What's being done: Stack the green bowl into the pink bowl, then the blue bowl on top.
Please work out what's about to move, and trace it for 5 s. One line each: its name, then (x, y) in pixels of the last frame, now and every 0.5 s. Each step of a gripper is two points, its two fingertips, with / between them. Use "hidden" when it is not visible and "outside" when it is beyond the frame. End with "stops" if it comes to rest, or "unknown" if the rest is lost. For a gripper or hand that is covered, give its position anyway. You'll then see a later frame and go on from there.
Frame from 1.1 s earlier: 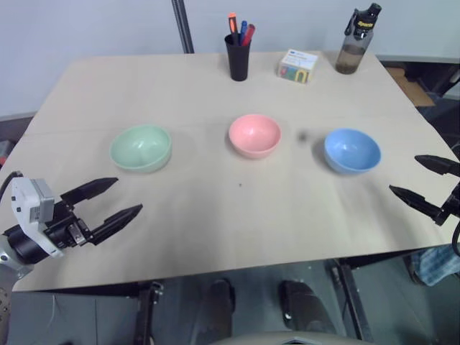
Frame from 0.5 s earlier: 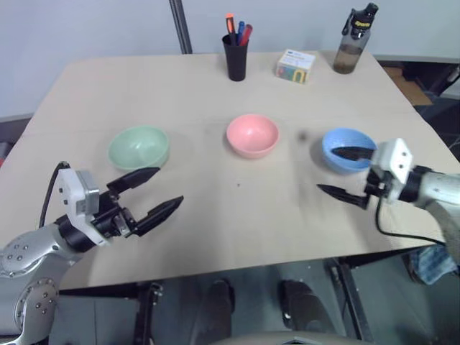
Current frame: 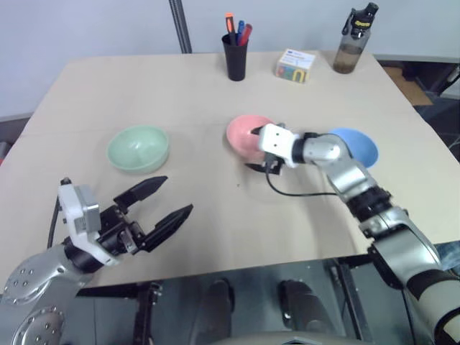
pink bowl: (253, 136) (248, 129) (248, 169) (250, 168) (250, 168) (252, 168) (258, 169) (259, 172) (251, 170) stops
green bowl: (139, 149) (139, 149) (139, 149) (139, 149) (137, 143) (163, 136) (231, 131) (258, 167) (251, 165) stops
blue bowl: (351, 150) (351, 150) (351, 150) (351, 150) (351, 150) (353, 151) (358, 152) (355, 152) (353, 151) (337, 145) (254, 137)
left gripper: (167, 177)/(193, 206) (157, 186)/(187, 212) (142, 162)/(175, 180) (134, 154)/(160, 172) (142, 151)/(158, 163) (171, 150)/(180, 158) (236, 152)/(242, 160) (264, 158)/(262, 182) (229, 137)/(240, 171) (209, 147)/(228, 182) (201, 156)/(221, 188)
right gripper: (251, 132)/(244, 164) (242, 150)/(240, 157) (245, 188)/(243, 197) (232, 160)/(230, 193) (238, 145)/(232, 179) (267, 146)/(257, 177) (321, 167)/(306, 194) (339, 163)/(321, 191) (343, 149)/(327, 167) (321, 156)/(313, 163) (247, 154)/(239, 165)

